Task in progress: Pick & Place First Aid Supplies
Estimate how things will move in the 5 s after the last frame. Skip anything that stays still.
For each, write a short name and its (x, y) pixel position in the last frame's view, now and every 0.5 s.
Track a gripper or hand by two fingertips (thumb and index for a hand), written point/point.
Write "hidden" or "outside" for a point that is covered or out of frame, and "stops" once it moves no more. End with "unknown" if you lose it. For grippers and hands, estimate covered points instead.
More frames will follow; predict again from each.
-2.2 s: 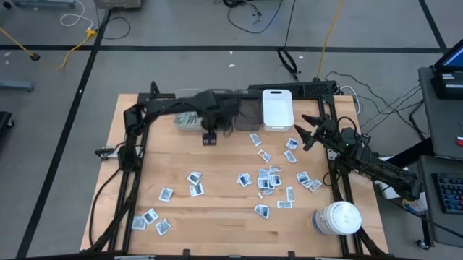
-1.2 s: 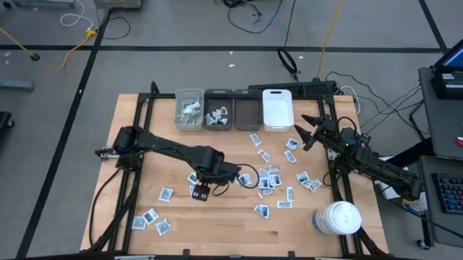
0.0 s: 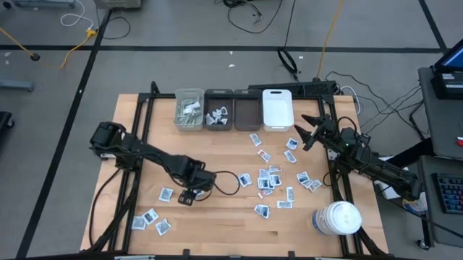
small white and blue packet: (196, 190) hidden hidden hidden hidden (198, 159) (207, 125) (216, 115) (214, 116) (213, 117) hidden
human hand: outside outside outside outside outside outside outside (181, 259)/(169, 256) (191, 259)/(179, 258) (189, 259)/(177, 257) outside
robot's left gripper: (199, 182)/(195, 194) (201, 183)/(196, 194) (198, 186)/(197, 187) (200, 180)/(199, 182) (201, 178)/(201, 179) (204, 146)/(205, 146) (198, 120)/(198, 121) (207, 110)/(208, 110) (215, 111)/(215, 111) (215, 111)/(218, 115) (212, 106)/(219, 113)

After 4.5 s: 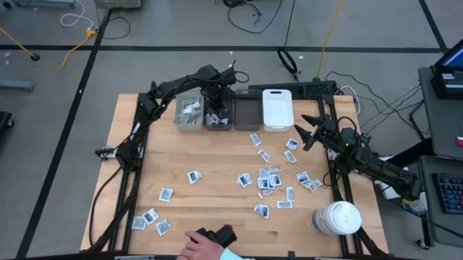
small white and blue packet: (194, 176) (194, 176) (194, 176) (194, 176) (194, 176) (194, 176) (194, 176) (195, 177) (195, 178) (190, 166) (179, 154)
robot's left gripper: (215, 111)/(218, 115) (212, 106)/(219, 113) (203, 107)/(212, 112) (202, 121)/(211, 127) (189, 152)/(198, 159) (190, 167)/(198, 175) (193, 173)/(200, 181) (196, 176)/(200, 181) (198, 179)/(198, 179) (196, 167)/(197, 168) (181, 155)/(181, 156)

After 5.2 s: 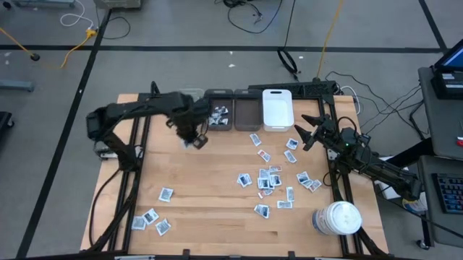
small white and blue packet: (187, 142) (206, 118) (213, 118) (217, 117) (219, 117) (220, 116) hidden (221, 116) stops
human hand: outside outside outside (199, 259)/(190, 255) (197, 259)/(187, 255) (191, 259)/(181, 256) outside outside outside outside outside
robot's left gripper: (189, 145)/(189, 145) (208, 120)/(208, 120) (218, 110)/(218, 110) (220, 114)/(222, 115) (219, 112)/(227, 117) (216, 107)/(225, 112) (210, 113)/(220, 118) (193, 144)/(203, 150) (167, 171)/(178, 177) (162, 185)/(173, 191) (164, 192)/(175, 198)

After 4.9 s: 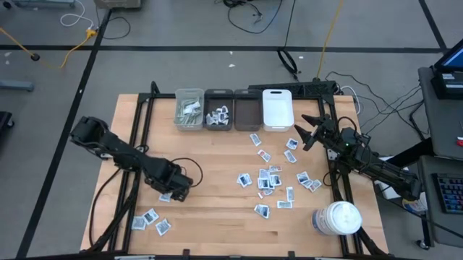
small white and blue packet: (166, 194) (166, 190) (167, 185) (170, 177) (184, 154) (197, 131) (208, 117) (213, 118) (215, 118) stops
robot's left gripper: (163, 191)/(174, 197) (169, 195)/(172, 197) (171, 194)/(171, 194) (171, 180)/(171, 180) (175, 163)/(175, 163) (193, 137)/(193, 137) (212, 108)/(212, 108) (217, 111)/(217, 111) (219, 113)/(221, 114) (216, 112)/(225, 118) (209, 110)/(215, 118)

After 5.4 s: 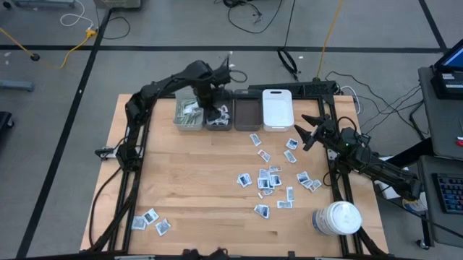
small white and blue packet: (163, 227) (163, 227) (163, 227) (163, 227) hidden (163, 227) hidden hidden (150, 204) (174, 191) (208, 176)
robot's left gripper: (207, 111)/(212, 120) (192, 139)/(196, 151) (166, 178)/(167, 191) (149, 200)/(152, 213) (158, 213)/(164, 225) (163, 215)/(167, 225) (167, 222)/(167, 222) (170, 215)/(170, 215) (153, 199)/(153, 199) (179, 189)/(179, 189) (215, 176)/(215, 176)

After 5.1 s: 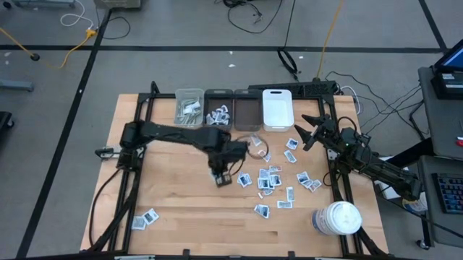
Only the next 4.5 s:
small white and blue packet: (215, 173) (213, 140) (213, 114) (215, 115) stops
robot's left gripper: (219, 173)/(219, 173) (220, 132)/(220, 132) (218, 107)/(218, 107) (219, 113)/(220, 113) (216, 109)/(225, 116) (214, 105)/(224, 112) (205, 122)/(214, 129) (186, 153)/(195, 159) (172, 176)/(181, 183) (156, 197)/(164, 206)

